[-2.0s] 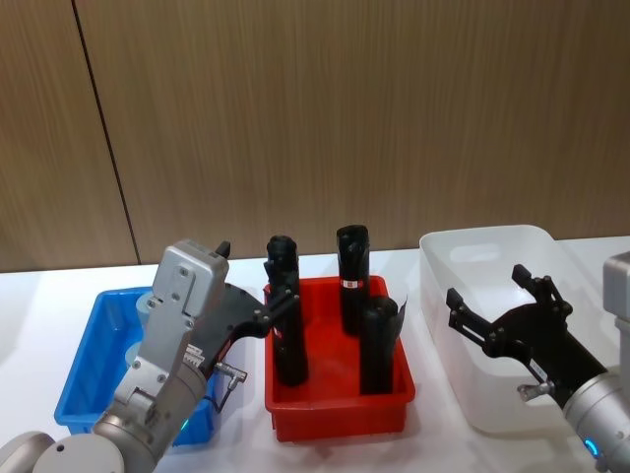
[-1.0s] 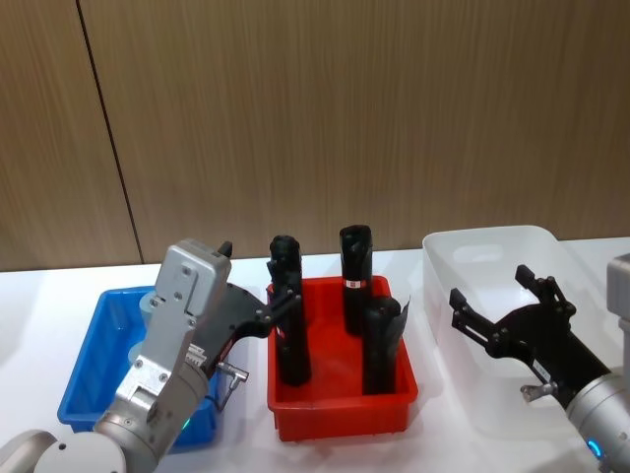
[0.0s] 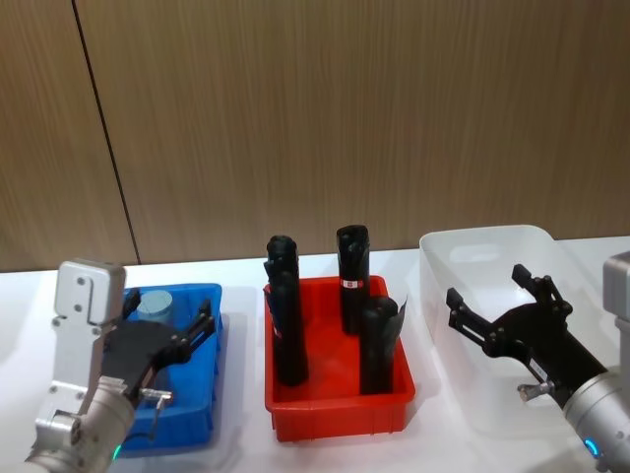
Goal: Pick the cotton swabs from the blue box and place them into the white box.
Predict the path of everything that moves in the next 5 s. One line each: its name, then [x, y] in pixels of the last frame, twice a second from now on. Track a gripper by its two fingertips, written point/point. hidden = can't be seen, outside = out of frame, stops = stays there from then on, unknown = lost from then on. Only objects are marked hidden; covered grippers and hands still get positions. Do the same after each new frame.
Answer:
cotton swab jar with blue lid: [151, 372] [151, 372] [151, 372] [151, 372] [151, 372] [151, 372] [151, 372] [152, 357] [162, 328] [191, 311] [226, 303]
robot's left gripper: [138, 299]/[205, 310] [122, 327]/[187, 331] [114, 349]/[175, 350] [110, 355]/[169, 355] [114, 355]/[171, 354] [120, 357]/[176, 357] [130, 359]/[177, 360] [135, 346]/[173, 348] [140, 311]/[179, 316] [166, 284]/[205, 295] [209, 277]/[244, 294]

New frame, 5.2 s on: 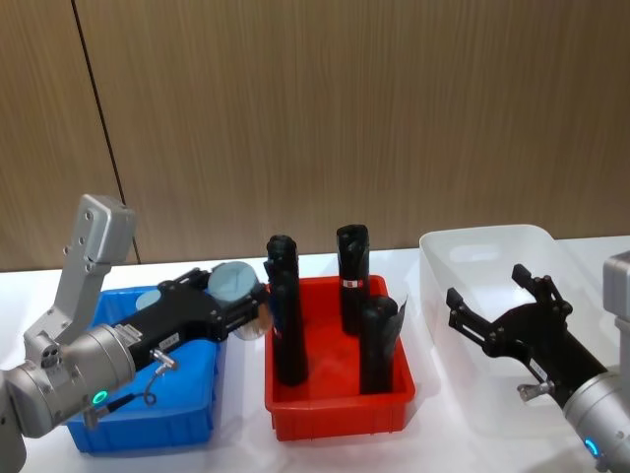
cotton swab jar with blue lid: [240, 300] [280, 310] [303, 322] [311, 326] stops
robot's left gripper: [226, 275]/[260, 295] [269, 282]/[296, 306] [296, 290]/[318, 320] [303, 294]/[323, 325] stops
robot's right gripper: [452, 291]/[516, 268] [452, 291]/[516, 268] [452, 291]/[516, 268] [452, 291]/[516, 268] [442, 297]/[503, 271] [410, 319]/[463, 286] [378, 341]/[424, 302] [349, 349]/[390, 307] [331, 363]/[368, 316] [322, 364]/[357, 314] [305, 366]/[341, 315]

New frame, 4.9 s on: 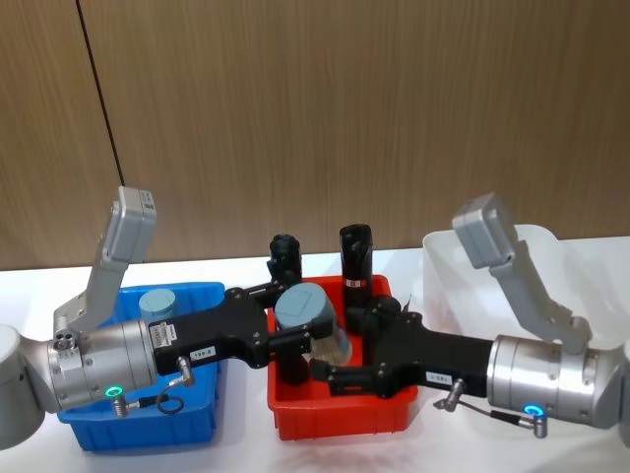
cotton swab jar with blue lid: [312, 327] [306, 329] [306, 329] [306, 329] [309, 330] [319, 325] [341, 313] [398, 284] [464, 256] [503, 261] [529, 340]
robot's right gripper: [309, 364]/[344, 314] [291, 368]/[328, 316] [285, 363]/[322, 312] [283, 365]/[321, 315] [289, 355]/[314, 322] [293, 352]/[318, 320] [317, 338]/[343, 308] [382, 301]/[410, 277] [446, 268]/[476, 250] [485, 274]/[516, 259] [495, 290]/[532, 273]

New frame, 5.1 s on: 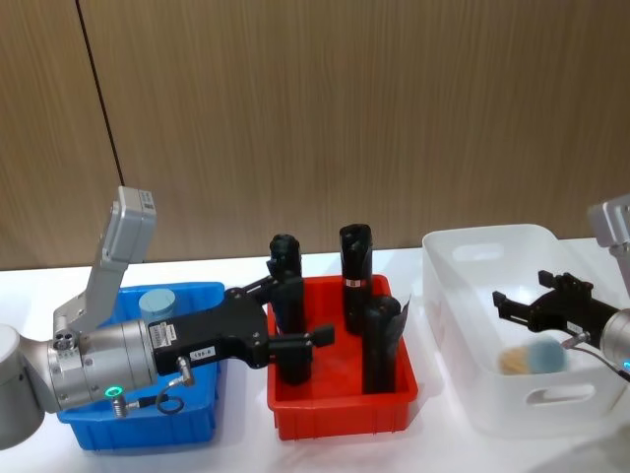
cotton swab jar with blue lid: [534, 359] [564, 375] [563, 375] [562, 375] [562, 375] [562, 375] [562, 375] [562, 375] hidden hidden hidden
robot's left gripper: [300, 289]/[329, 335] [300, 289]/[328, 335] [297, 288]/[331, 333] [289, 284]/[331, 326] [276, 277]/[325, 316] [260, 268]/[315, 304] [241, 258]/[302, 290] [227, 252]/[291, 281] stops
robot's right gripper: [494, 293]/[535, 274] [495, 298]/[543, 275] [481, 299]/[531, 276] [461, 299]/[516, 275] [452, 293]/[514, 270] [453, 291]/[516, 268] [452, 291]/[516, 268] [452, 291]/[516, 268] [452, 291]/[516, 268] [444, 303]/[504, 279] [420, 322]/[475, 297]

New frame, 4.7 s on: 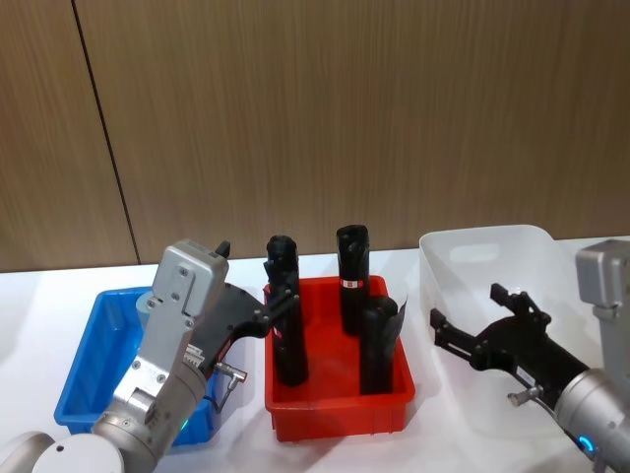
black garbage bag roll: [378, 349] [378, 349] [378, 349] [378, 349] [378, 349] [379, 348] [379, 347] [383, 329] [398, 292] [438, 235] [479, 215]
robot's right gripper: [435, 312]/[493, 287] [409, 328]/[462, 302] [386, 334]/[437, 309] [370, 334]/[420, 308] [357, 329]/[406, 304] [348, 325]/[397, 300] [348, 319]/[385, 301] [353, 304]/[379, 291] [370, 255]/[398, 242] [416, 197]/[446, 185] [463, 172]/[495, 162]

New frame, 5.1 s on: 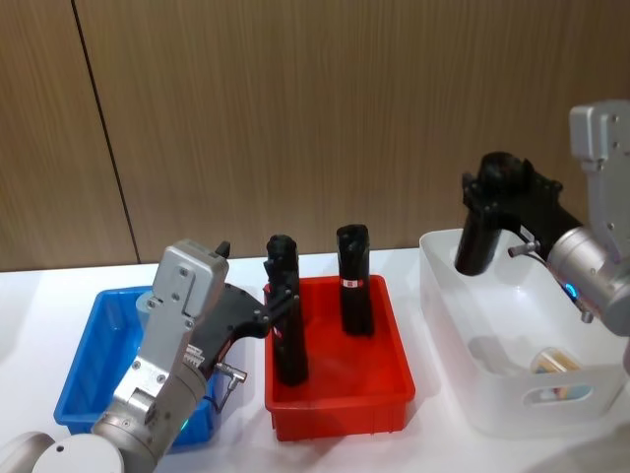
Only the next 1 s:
black garbage bag roll: [487, 213] [502, 239] [502, 300]
robot's right gripper: [468, 174]/[500, 164] [482, 198]/[515, 189] [473, 210]/[529, 194]

